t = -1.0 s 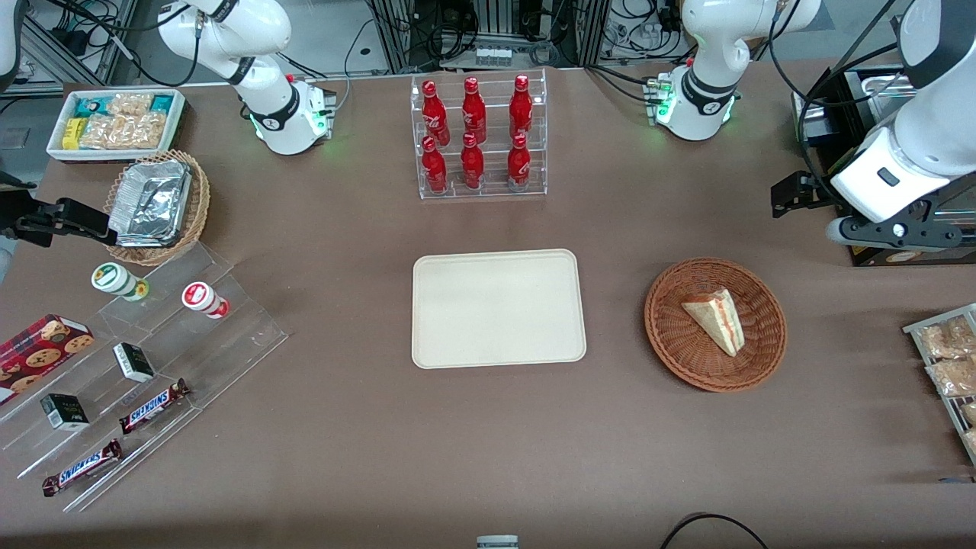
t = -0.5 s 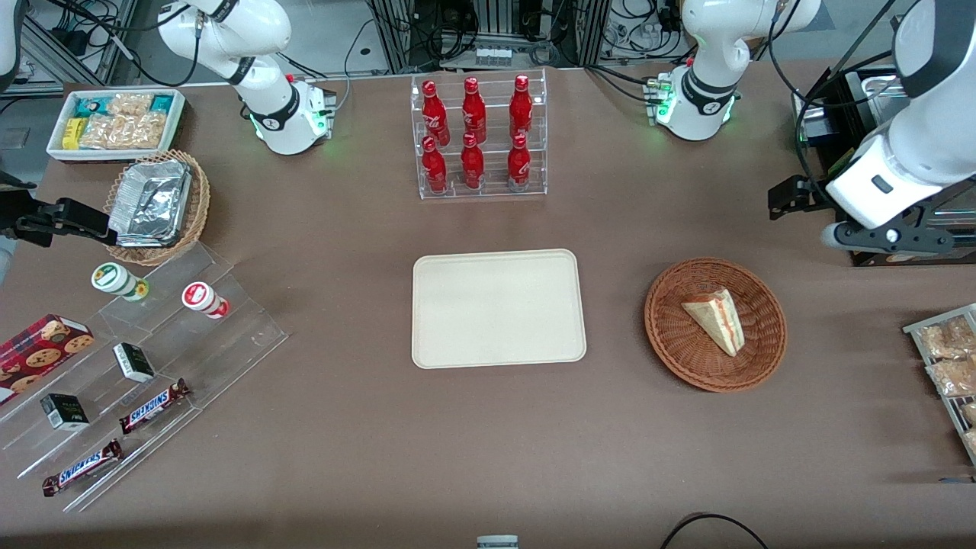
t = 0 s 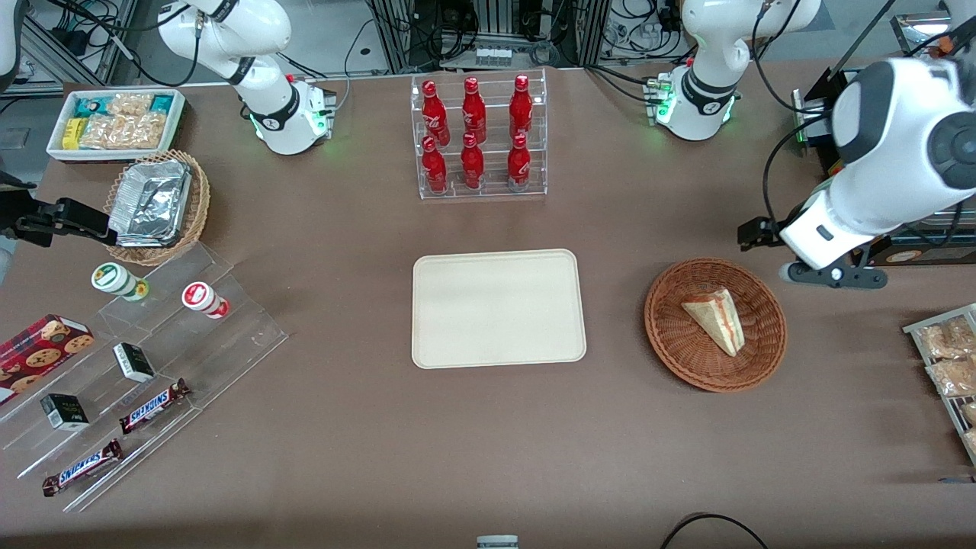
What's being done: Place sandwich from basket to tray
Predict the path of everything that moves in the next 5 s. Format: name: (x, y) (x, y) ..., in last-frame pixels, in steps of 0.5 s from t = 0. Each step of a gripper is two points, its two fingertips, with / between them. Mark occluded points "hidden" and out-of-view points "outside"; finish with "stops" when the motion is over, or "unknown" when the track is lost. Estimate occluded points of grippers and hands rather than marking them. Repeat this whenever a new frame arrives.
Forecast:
triangular sandwich: (717, 320) (717, 320) (717, 320) (717, 320) (717, 320) (717, 320) (718, 320) (725, 316) (705, 316) (618, 313) (537, 310)
gripper: (745, 247)/(798, 251) (729, 276)/(777, 280) (727, 290)/(771, 280) (715, 314)/(743, 287) (707, 315)/(735, 287) (704, 318)/(731, 291) (709, 311)/(720, 300) (722, 301)/(727, 296) (699, 301)/(705, 297) (611, 292)/(617, 290) (537, 287)/(544, 285)

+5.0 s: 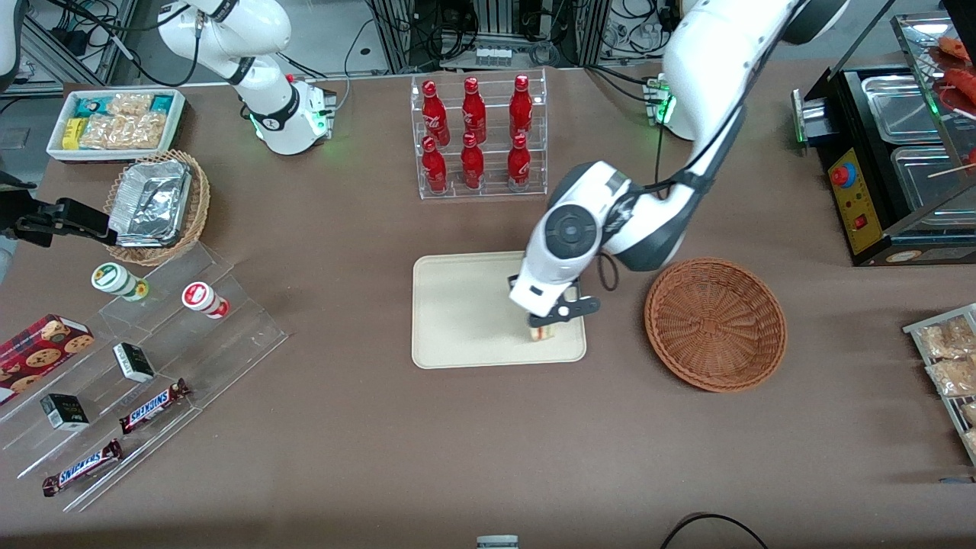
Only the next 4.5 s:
triangular sandwich: (537, 310) (506, 308) (497, 307) stops
gripper: (537, 287)/(544, 285) (502, 289)/(508, 287) (493, 286)/(500, 285) (490, 290)/(497, 288) (473, 296)/(506, 286) (506, 293)/(553, 282) (595, 306)/(645, 293) (637, 299)/(690, 289) (704, 276)/(761, 274) (774, 224)/(835, 231)

